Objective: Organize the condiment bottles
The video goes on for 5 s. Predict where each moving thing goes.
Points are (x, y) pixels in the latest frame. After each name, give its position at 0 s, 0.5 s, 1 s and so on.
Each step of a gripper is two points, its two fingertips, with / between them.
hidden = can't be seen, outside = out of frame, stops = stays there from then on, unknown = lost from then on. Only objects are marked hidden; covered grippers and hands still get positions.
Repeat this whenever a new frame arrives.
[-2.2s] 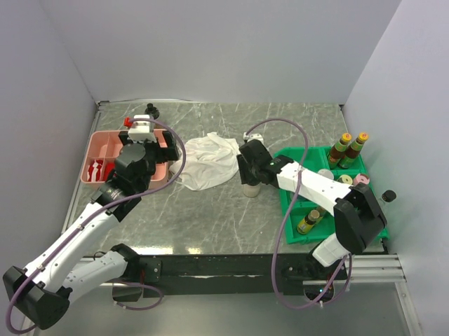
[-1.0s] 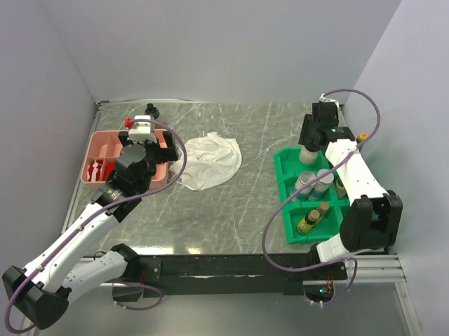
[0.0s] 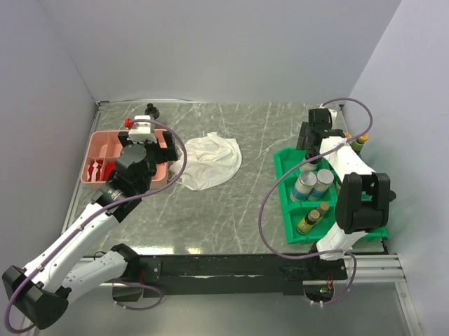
brown spice jar with black cap: (154, 117) (154, 117) hidden (154, 117) (154, 117) (154, 117) (156, 117) (173, 117) (207, 129) (224, 188) (234, 204)
robot's left gripper: (145, 137)/(173, 137) (147, 138)/(174, 138) (143, 129)/(168, 125) (140, 101)/(163, 97) (144, 112)/(164, 110) (149, 111)/(162, 110) (150, 112)/(164, 111) (162, 106)/(176, 107) (196, 108)/(211, 112) (213, 173)/(226, 179) (228, 187)/(242, 194)
robot's right gripper: (306, 148)/(329, 153) (277, 135)/(302, 138) (261, 160)/(283, 158) (261, 157)/(282, 155) (261, 158)/(282, 156) (261, 157)/(282, 156) (262, 157)/(283, 156) (262, 157)/(283, 155) (267, 155)/(289, 155) (273, 156)/(295, 157) (276, 159)/(298, 160)

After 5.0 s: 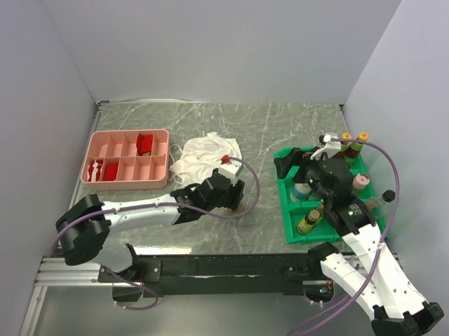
brown spice jar with black cap: (234, 204) (234, 205) (234, 205) (234, 205) (234, 205) (234, 205) (234, 205) hidden (292, 155) (296, 155) (294, 159)
robot's left gripper: (228, 188)/(242, 195) (226, 187)/(247, 197) (203, 141)/(226, 145) (164, 134)/(187, 135) (156, 133)/(180, 133) (157, 134)/(181, 134) stops
robot's right gripper: (276, 159)/(298, 160) (277, 161)/(299, 162) (269, 166)/(290, 166) (238, 189)/(259, 184) (221, 201)/(243, 192) (222, 206)/(243, 196) (226, 203)/(243, 196) (250, 173)/(268, 170) (286, 152)/(305, 155) (291, 148)/(308, 151) (288, 151)/(305, 154)

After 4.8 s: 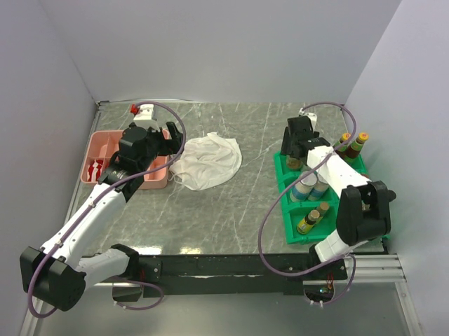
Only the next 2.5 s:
robot's left gripper: (160, 135)/(184, 135) (160, 135)/(184, 136) (161, 135)/(184, 136) (176, 133)/(198, 140) (191, 138)/(208, 154) (193, 139)/(209, 156)
robot's right gripper: (289, 151)/(306, 154) (288, 152)/(305, 155) (287, 145)/(310, 150) (276, 137)/(298, 141) (277, 145)/(298, 145) (275, 146)/(296, 146)

